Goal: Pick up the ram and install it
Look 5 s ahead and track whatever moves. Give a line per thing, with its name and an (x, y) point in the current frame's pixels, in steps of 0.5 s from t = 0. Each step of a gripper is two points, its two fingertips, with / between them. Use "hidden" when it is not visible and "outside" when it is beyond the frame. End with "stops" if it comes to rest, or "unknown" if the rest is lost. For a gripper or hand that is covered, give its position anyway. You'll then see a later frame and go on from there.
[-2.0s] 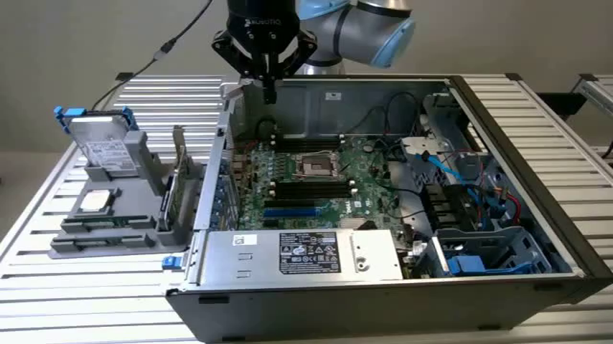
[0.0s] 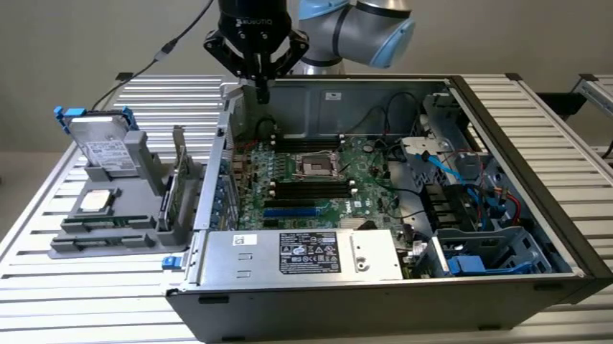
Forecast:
gripper: (264, 99)/(263, 99) (255, 99)/(255, 99) (244, 98)/(244, 98) (234, 99)/(233, 99) (220, 99)/(220, 99) (205, 100)/(205, 100) (188, 101)/(188, 101) (171, 102)/(171, 102) (155, 104)/(155, 104) (140, 105)/(140, 105) (124, 107)/(123, 107)

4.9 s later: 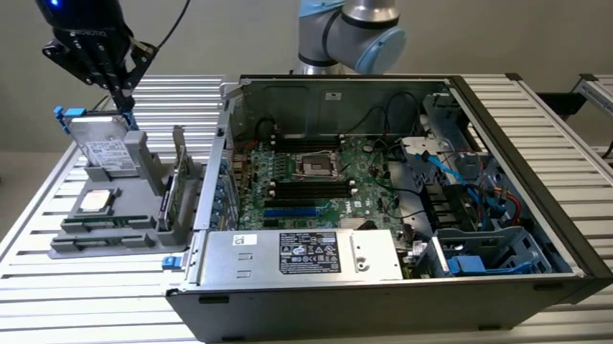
gripper: (127, 106)/(127, 106) (111, 108)/(111, 108) (101, 111)/(101, 111) (92, 117)/(92, 116) (86, 124)/(86, 124) (85, 128)/(85, 128) (84, 132)/(84, 132) stops

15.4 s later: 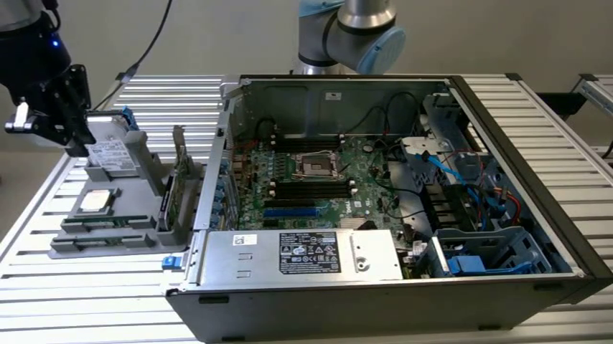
gripper: (86, 144)/(79, 155) (84, 154)/(77, 165) (82, 166)/(75, 178) (81, 177)/(74, 189) (82, 185)/(75, 198) (84, 191)/(78, 203) (87, 196)/(80, 208) (89, 200)/(83, 212) (92, 204)/(86, 217) (94, 208)/(89, 221) (97, 212)/(92, 225)

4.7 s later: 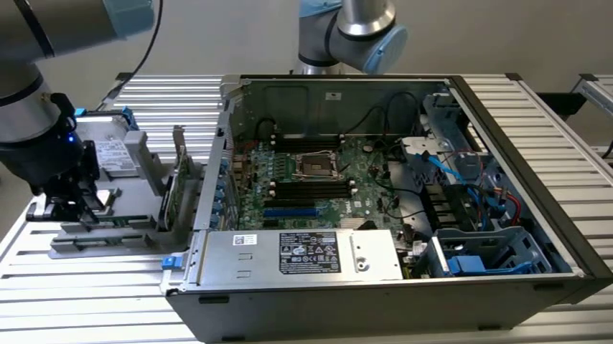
gripper: (95, 210)/(90, 222) (98, 214)/(93, 226) (100, 218)/(95, 230) (102, 222)/(97, 234) (104, 226)/(100, 238) (106, 230)/(102, 242) (108, 233)/(104, 245) (110, 235)/(106, 247) stops

